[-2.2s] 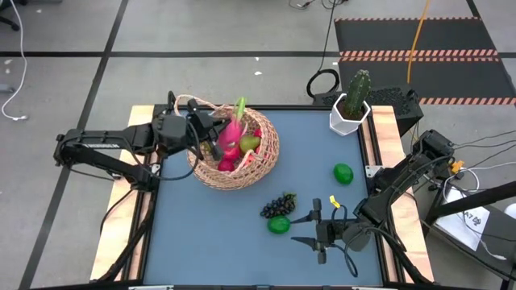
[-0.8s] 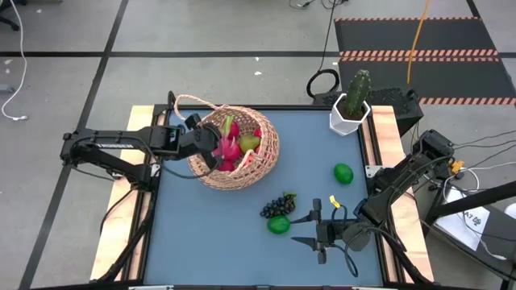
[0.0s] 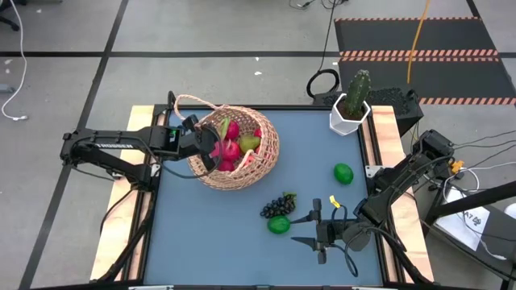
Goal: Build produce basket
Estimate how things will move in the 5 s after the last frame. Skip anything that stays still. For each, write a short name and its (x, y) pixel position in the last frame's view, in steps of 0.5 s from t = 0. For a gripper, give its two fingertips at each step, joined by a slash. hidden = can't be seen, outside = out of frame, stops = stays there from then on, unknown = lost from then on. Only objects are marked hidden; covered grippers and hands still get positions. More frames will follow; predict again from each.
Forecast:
robot's left gripper: (216, 138)/(217, 139) (215, 136)/(219, 142) (225, 137)/(229, 144) (234, 158)/(237, 167) (245, 184)/(247, 193) (246, 188)/(247, 198) stops
robot's right gripper: (291, 237)/(290, 223) (291, 237)/(290, 223) (291, 237)/(290, 223) (291, 235)/(290, 220) (291, 242)/(291, 223) (285, 241)/(285, 222) (278, 238)/(278, 219) (276, 242)/(274, 222) (277, 236)/(277, 214) (280, 239)/(277, 217) (279, 241)/(275, 220)

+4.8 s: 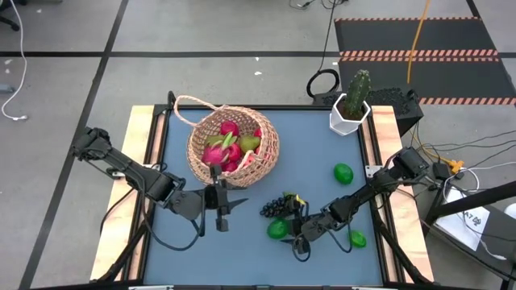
large dark green lime: (278, 229) (278, 230) (278, 231) (281, 231) (287, 227) (290, 223) stops
robot's left gripper: (247, 189)/(248, 198) (247, 188)/(248, 198) (247, 189)/(249, 198) (255, 193)/(256, 203) (256, 193)/(257, 203) (256, 193)/(257, 203) (256, 193)/(257, 203) (256, 193)/(257, 203) (256, 193)/(257, 203) (256, 193)/(257, 203) (255, 197)/(256, 207)
robot's right gripper: (281, 240)/(277, 219) (279, 242)/(275, 221) (279, 242)/(275, 224) (280, 242)/(276, 222) (288, 235)/(283, 214) (290, 230)/(284, 212) (289, 227)/(285, 216) (289, 226)/(285, 216) (289, 226)/(285, 216) (290, 230)/(284, 213) (290, 232)/(285, 211)

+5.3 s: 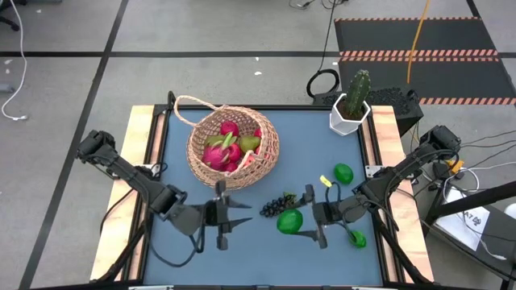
large dark green lime: (289, 222) (289, 220) (289, 220) (289, 219) (289, 220) (289, 218) (286, 212) (283, 205) stops
robot's left gripper: (252, 207)/(252, 217) (251, 209)/(251, 219) (251, 209)/(251, 219) (251, 209)/(251, 219) (251, 208)/(252, 218) (252, 209)/(251, 218) (261, 214)/(260, 224) (273, 200)/(272, 220) (279, 201)/(276, 217) (282, 201)/(277, 217) (285, 204)/(279, 220)
robot's right gripper: (289, 233)/(285, 211) (288, 230)/(286, 213) (288, 229)/(287, 215) (288, 229)/(287, 214) (288, 230)/(286, 214) (288, 230)/(286, 212) (285, 224)/(284, 205) (280, 213)/(281, 195) (279, 213)/(279, 196) stops

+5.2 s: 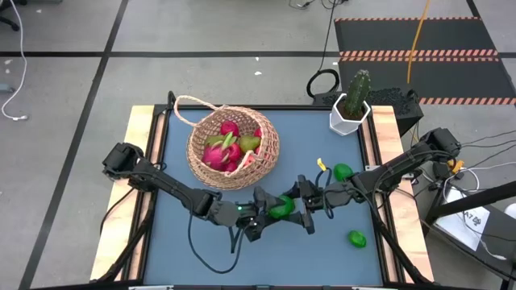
large dark green lime: (281, 207) (281, 207) (280, 209) (277, 209) (268, 202) (247, 175) (223, 135) (218, 120) (221, 121) (224, 123) (233, 134)
robot's left gripper: (284, 204)/(279, 219) (284, 206)/(280, 219) (284, 208)/(279, 221) (282, 207)/(278, 222) (272, 199)/(272, 217) (251, 170)/(256, 192) (219, 120)/(231, 141) (216, 108)/(227, 126) (221, 111)/(232, 126) stops
robot's right gripper: (279, 216)/(278, 199) (279, 217)/(277, 197) (280, 217)/(277, 195) (295, 219)/(289, 194) (302, 222)/(295, 196) stops

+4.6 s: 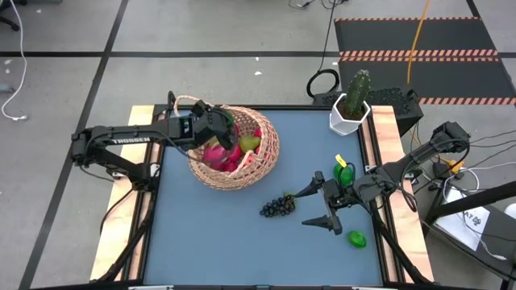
large dark green lime: (225, 123) (233, 134) stops
robot's left gripper: (221, 110)/(233, 125) (221, 111)/(235, 127) (223, 124)/(233, 139) (221, 147)/(228, 161) (223, 166)/(229, 181) stops
robot's right gripper: (302, 222)/(295, 197) (302, 222)/(295, 197) (301, 220)/(296, 195) (304, 219)/(302, 195) (314, 233)/(314, 211) (331, 248)/(337, 231) (343, 253)/(354, 240) (354, 246)/(368, 231) (352, 248)/(366, 233) (355, 245)/(363, 236) (351, 245)/(358, 237)

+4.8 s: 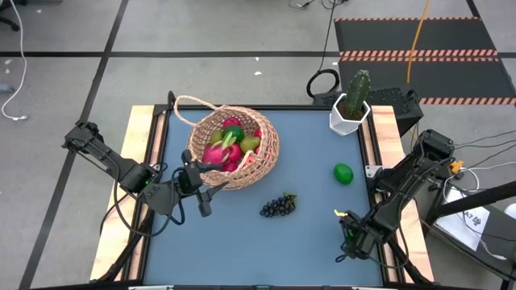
small bright green lime: (354, 238) (339, 239) (313, 230) (300, 214) (294, 204) stops
robot's right gripper: (353, 243)/(360, 235) (342, 249)/(348, 241) (309, 237)/(311, 227) (298, 220)/(299, 207) (292, 208)/(293, 194) stops

